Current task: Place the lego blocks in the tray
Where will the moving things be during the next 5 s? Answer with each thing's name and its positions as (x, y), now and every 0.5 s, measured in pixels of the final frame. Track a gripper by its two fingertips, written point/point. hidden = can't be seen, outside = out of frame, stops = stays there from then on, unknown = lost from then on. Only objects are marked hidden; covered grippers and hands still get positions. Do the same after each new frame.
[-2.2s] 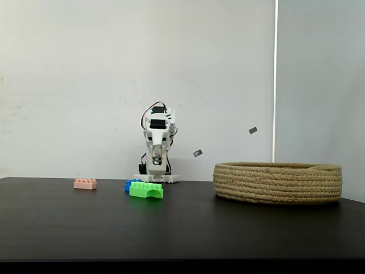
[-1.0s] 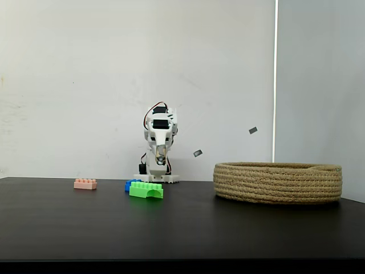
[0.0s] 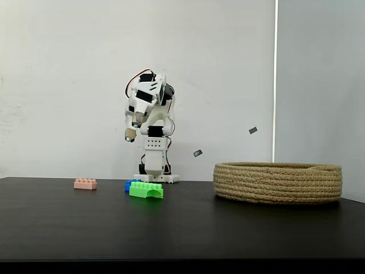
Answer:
blue lego block: (135, 186) (135, 186) (135, 186) (135, 186) (141, 178) (156, 160) (171, 142) (220, 148) (254, 156) hidden hidden
gripper: (136, 136)/(116, 128) (124, 174)/(101, 164) (134, 181)/(106, 179) (135, 183)/(108, 182) (130, 196)/(102, 197) (135, 201)/(129, 201) (163, 164)/(155, 163) (244, 147)/(236, 146) (264, 164)/(242, 167) (220, 139)/(165, 146) (155, 156)/(107, 162)

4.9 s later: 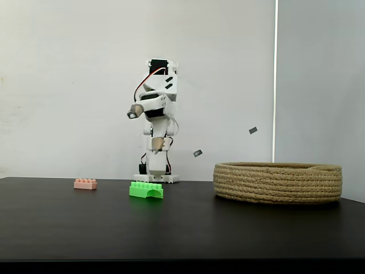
green lego block: (146, 190) (146, 190) (167, 178) (194, 163) (220, 148) hidden hidden hidden hidden hidden hidden
gripper: (162, 148)/(112, 156) (147, 183)/(100, 186) (149, 200)/(105, 201) (147, 207)/(138, 207) (206, 164)/(196, 165) (265, 168)/(246, 172) (240, 156)/(193, 163) (145, 155)/(93, 155) (111, 176)/(64, 173) (93, 189)/(52, 184) (89, 200)/(79, 199)

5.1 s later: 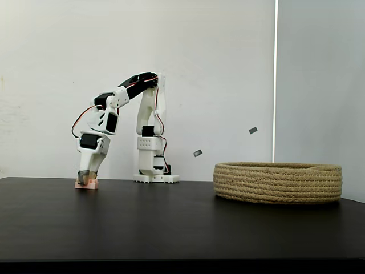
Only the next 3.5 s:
pink lego block: (87, 184) (141, 142) (236, 132) (257, 168) hidden hidden hidden hidden
gripper: (91, 200)/(82, 199) (149, 150)/(140, 149) (243, 138)/(234, 139) (252, 142)/(207, 151) (229, 125)/(208, 130) (173, 138)/(173, 138) (155, 154)/(155, 154) (154, 168)/(154, 168)

